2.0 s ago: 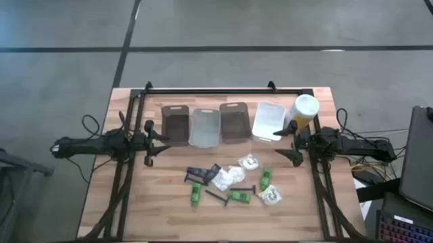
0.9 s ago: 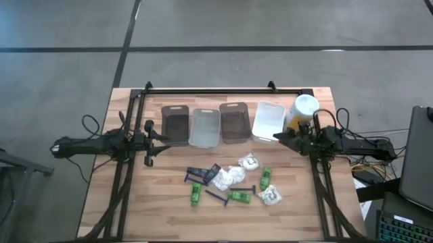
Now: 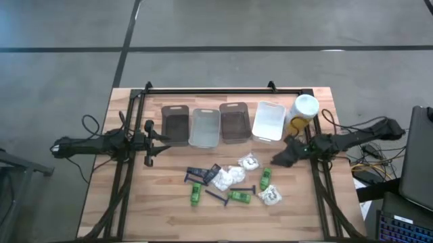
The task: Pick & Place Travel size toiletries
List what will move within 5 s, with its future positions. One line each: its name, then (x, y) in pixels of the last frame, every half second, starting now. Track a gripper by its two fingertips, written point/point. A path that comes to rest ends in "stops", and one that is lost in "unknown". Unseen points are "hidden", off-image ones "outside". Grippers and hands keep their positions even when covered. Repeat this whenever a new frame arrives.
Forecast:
small green bottle: (265, 179) (265, 179) (265, 179) (265, 179) (265, 180) (266, 179) (268, 175) (267, 153) (271, 119) (269, 124) (267, 126)
robot's right gripper: (272, 159)/(269, 164) (269, 172)/(279, 170) (257, 178)/(271, 178) (255, 179)/(270, 179) (261, 175)/(274, 174) (263, 177)/(271, 174) (262, 174)/(267, 172) (260, 141)/(265, 140) (267, 114)/(272, 114) (265, 120)/(272, 120) (263, 119)/(273, 119)

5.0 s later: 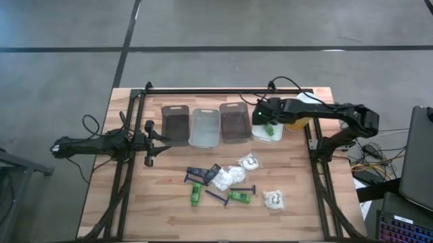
blue disposable razor: (244, 190) (244, 190) (244, 190) (244, 190) (244, 190) (244, 190) (244, 190) hidden hidden (243, 172) (244, 146)
robot's right gripper: (263, 119)/(273, 119) (258, 125)/(270, 121) (260, 137)/(267, 128) (261, 147)/(264, 137) (264, 173)/(264, 162) (250, 192)/(248, 180) (249, 195)/(248, 186) (248, 194)/(247, 187) (247, 192)/(247, 191) (242, 188)/(242, 187) (244, 139)/(245, 139)

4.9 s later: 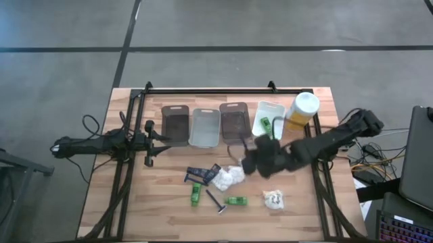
blue disposable razor: (246, 148) (235, 134) (228, 128) stops
robot's left gripper: (172, 140)/(171, 147) (172, 140)/(171, 147) (172, 140)/(171, 147) (172, 140)/(171, 147) (172, 140)/(171, 147) (172, 140)/(171, 147) (172, 140)/(171, 147) (172, 139)/(172, 146) (171, 138)/(171, 144) (170, 136)/(168, 138) (171, 136)/(169, 136)
robot's right gripper: (245, 151)/(246, 150) (234, 120)/(235, 120) (231, 126)/(234, 126) (229, 123)/(237, 120) (235, 138)/(242, 133) (241, 164)/(244, 157) (236, 164)/(239, 155) (237, 164)/(240, 154) (236, 164)/(239, 154) (235, 162)/(239, 153) (233, 166)/(238, 158)

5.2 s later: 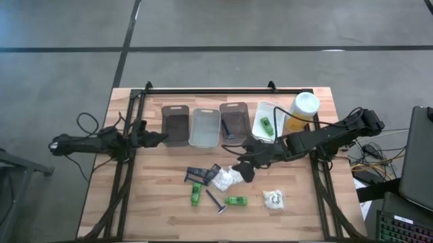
dark blue tube: (198, 172) (198, 172) (198, 172) (198, 172) (198, 172) (198, 172) (198, 171) (192, 155) (181, 129) (179, 125) (181, 131)
robot's left gripper: (171, 137)/(169, 137) (183, 148)/(183, 148) (188, 161)/(189, 166) (192, 165)/(191, 173) (192, 165)/(190, 175) (191, 167)/(190, 175) (192, 169)/(191, 174) (186, 164)/(187, 169) (177, 133)/(182, 134) (176, 133)/(180, 133) (178, 138)/(184, 137)
robot's right gripper: (232, 168)/(237, 161) (234, 172)/(238, 164) (242, 175)/(246, 163) (241, 172)/(247, 159) (241, 171)/(247, 159) (241, 171)/(247, 158) (241, 171)/(247, 159) (242, 165)/(250, 155) (242, 153)/(251, 146) (241, 146)/(252, 141) (241, 147)/(253, 140)

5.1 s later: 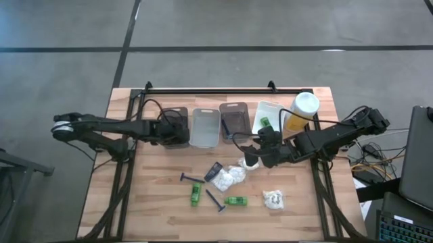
robot's left gripper: (178, 137)/(184, 136) (174, 131)/(182, 130) (177, 123)/(186, 123) (187, 142)/(193, 148) (186, 153)/(191, 160) (187, 156)/(191, 164) (185, 171)/(188, 179) (199, 179)/(204, 186) (207, 173)/(212, 181) (206, 171)/(211, 179) (206, 170)/(209, 174)
robot's right gripper: (241, 147)/(253, 140) (242, 147)/(252, 140) (241, 149)/(252, 140) (242, 150)/(252, 140) (242, 150)/(252, 140) (241, 149)/(252, 139) (243, 157)/(251, 146) stops

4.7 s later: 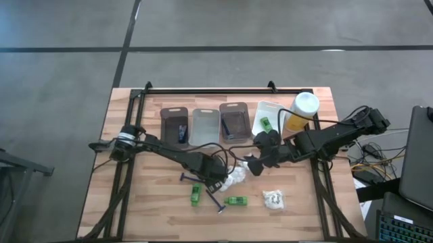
robot's left gripper: (206, 172)/(210, 178) (199, 167)/(202, 171) (179, 131)/(184, 133) (173, 137)/(178, 137) (178, 132)/(187, 134) (186, 171)/(186, 182) (188, 176)/(187, 187) (190, 173)/(188, 183) (189, 172)/(187, 182) (191, 174)/(188, 183) (189, 177)/(188, 181)

